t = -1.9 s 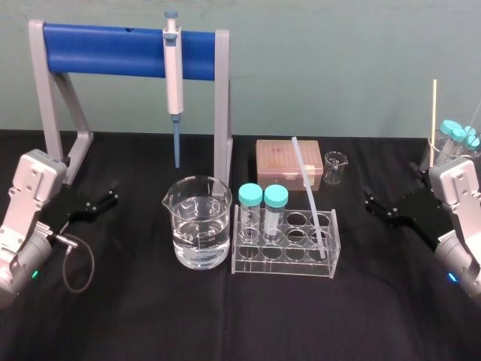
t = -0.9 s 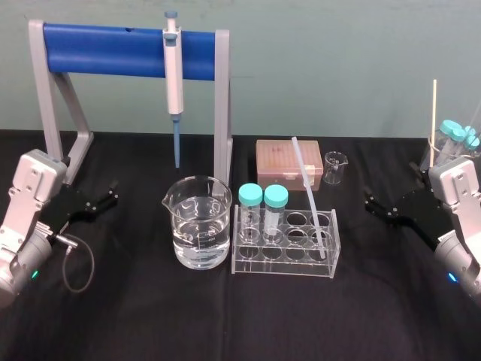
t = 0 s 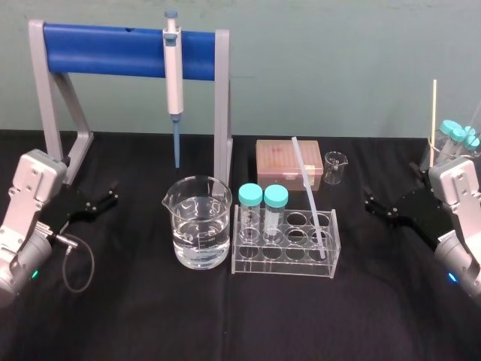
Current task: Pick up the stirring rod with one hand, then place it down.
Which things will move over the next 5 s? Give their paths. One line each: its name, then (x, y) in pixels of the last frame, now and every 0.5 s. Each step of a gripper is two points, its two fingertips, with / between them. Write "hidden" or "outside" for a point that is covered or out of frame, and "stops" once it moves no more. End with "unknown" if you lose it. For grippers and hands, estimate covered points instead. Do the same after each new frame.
white stirring rod: (310, 198) (310, 198) (310, 198) (310, 198) (310, 198) (310, 198) (310, 198) (311, 190) (314, 177) (317, 164) (332, 138)
robot's right gripper: (364, 187)/(406, 166) (363, 180)/(404, 160) (317, 168)/(352, 149) (287, 167)/(320, 149) (273, 167)/(307, 150) (274, 169)/(307, 152) (278, 166)/(302, 154) (287, 162)/(295, 158) (291, 159)/(294, 158) (296, 137)/(300, 136) (318, 86)/(322, 84)

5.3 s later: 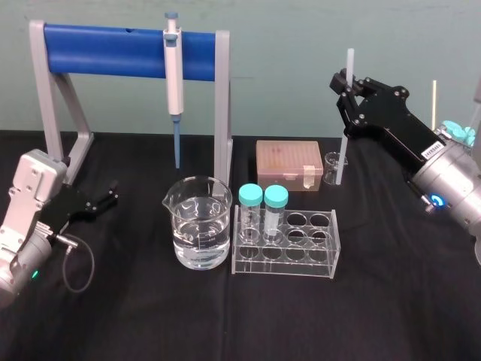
white stirring rod: (346, 117) (350, 129) (348, 132) (346, 134) (345, 133) (344, 132) (344, 133) (341, 137) (334, 147) (323, 158) (316, 167)
robot's right gripper: (332, 75)/(336, 73) (335, 88)/(338, 86) (332, 92)/(336, 90) (330, 94)/(333, 92) (328, 93)/(332, 91) (328, 93)/(332, 91) (328, 93)/(331, 91) (326, 95)/(330, 93) (316, 110)/(320, 107) (308, 121)/(311, 119) (300, 128)/(303, 126)

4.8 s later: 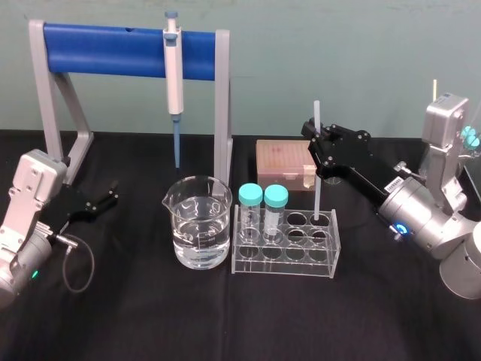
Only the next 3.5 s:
white stirring rod: (318, 160) (313, 176) (313, 187) (311, 193) (308, 198) stops
robot's right gripper: (302, 124)/(306, 122) (297, 140)/(300, 138) (297, 152)/(300, 150) (298, 151)/(301, 150) (289, 153)/(305, 144) (281, 157)/(312, 140) (318, 127)/(357, 115) (354, 159)/(395, 153)

